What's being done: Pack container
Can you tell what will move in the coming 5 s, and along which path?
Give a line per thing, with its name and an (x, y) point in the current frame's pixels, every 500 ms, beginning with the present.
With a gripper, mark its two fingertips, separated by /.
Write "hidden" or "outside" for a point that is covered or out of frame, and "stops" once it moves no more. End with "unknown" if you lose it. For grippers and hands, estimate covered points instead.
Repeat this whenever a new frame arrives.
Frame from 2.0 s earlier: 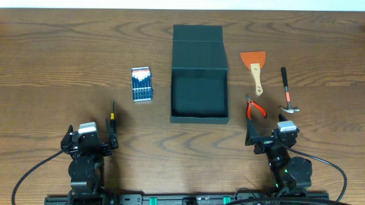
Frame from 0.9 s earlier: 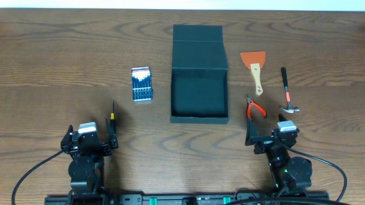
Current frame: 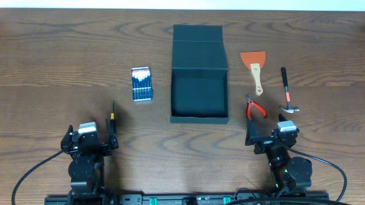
robot's left gripper: (74, 126)/(106, 121) (73, 125)/(106, 120) (76, 116)/(109, 111) (82, 117)/(114, 113) stops
robot's right gripper: (249, 119)/(278, 115) (249, 118)/(278, 115) (251, 119)/(280, 118) (252, 117)/(283, 118) (251, 111)/(281, 111) (242, 114)/(268, 112) (232, 121)/(255, 119) (232, 117)/(254, 115) (237, 113)/(249, 112) (241, 112)/(243, 112) (242, 114)/(244, 114)

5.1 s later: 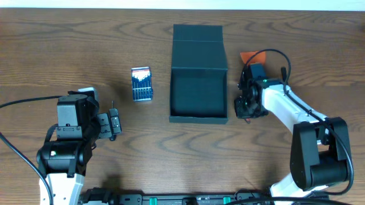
red-handled pliers: (252, 109) (227, 74) (196, 93) (196, 105) (197, 110) stops
robot's right gripper: (243, 113)/(245, 113) (220, 85)/(222, 84) (198, 100)/(199, 98) (198, 115)/(202, 109) (189, 94)/(208, 74) (256, 57)/(287, 63) (256, 70)/(283, 74) (249, 76)/(274, 76) (246, 79)/(268, 79) (248, 80)/(262, 81) (253, 82)/(257, 82)

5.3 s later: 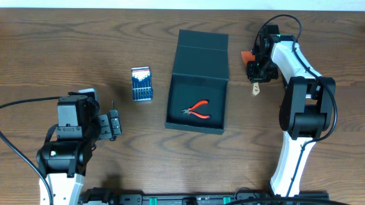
orange scraper with wooden handle: (254, 70) (249, 73) (217, 69) (198, 71) (198, 82) (197, 92) (196, 97) (195, 104) stops
robot's right gripper: (253, 82)/(257, 82) (255, 82)/(259, 82) (227, 62)/(231, 60) (213, 88)/(215, 85) (209, 97)/(210, 94) (209, 102)/(211, 98) (205, 113)/(216, 93) (205, 104)/(219, 86) (287, 68)/(320, 77) (290, 102)/(310, 122) (290, 96)/(310, 116)

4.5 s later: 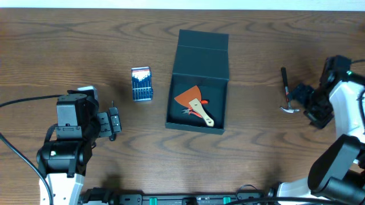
small claw hammer: (287, 92) (287, 92) (287, 92) (287, 92) (287, 92) (285, 89) (286, 87) (286, 87) (282, 83) (261, 70) (221, 80)
robot's right gripper: (290, 102)/(310, 122) (290, 96)/(310, 116) (290, 94)/(308, 114) (285, 96)/(303, 116) (280, 96)/(298, 115) (281, 98)/(294, 111) (283, 101)/(291, 109) (284, 103)/(289, 108) (284, 104)/(289, 108) (273, 81)/(280, 82) (231, 84)/(237, 81)

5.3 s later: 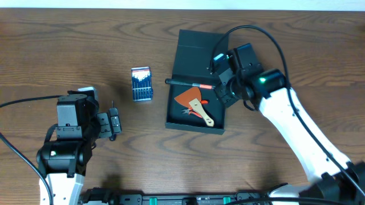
small claw hammer: (197, 85) (196, 91) (195, 93) (197, 89) (198, 90) (202, 92) (205, 93) stops
robot's left gripper: (83, 117)/(115, 113) (83, 117)/(115, 113) (83, 117)/(115, 113) (83, 117)/(115, 113) (83, 117)/(115, 113) (83, 117)/(115, 113) (81, 116)/(114, 113) (84, 85)/(116, 80) (113, 78)/(140, 77) (126, 83)/(152, 83) (128, 78)/(154, 78)
robot's right gripper: (218, 91)/(223, 88) (215, 101)/(220, 98) (216, 100)/(221, 97) (218, 98)/(223, 96) (217, 98)/(223, 96) (213, 100)/(229, 94) (209, 78)/(235, 69) (264, 39)/(298, 42) (276, 51)/(307, 58) (271, 57)/(300, 64) (271, 58)/(300, 64)

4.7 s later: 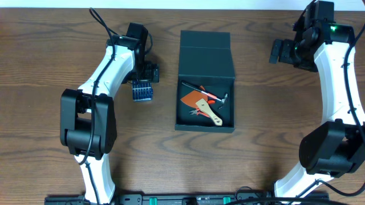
blue precision screwdriver set: (142, 84) (142, 84) (142, 84) (142, 84) (142, 84) (141, 85) (149, 65) (189, 85) (199, 104) (198, 109) (196, 110)
robot's left gripper: (128, 80)/(153, 80) (129, 82)/(154, 82) (130, 85)/(154, 85) (132, 86)/(153, 86) (133, 87)/(151, 87) (133, 89)/(149, 89) (136, 57)/(154, 66) (186, 76)/(190, 96) (198, 95)/(198, 112) (197, 98)/(197, 115) (196, 94)/(197, 118)

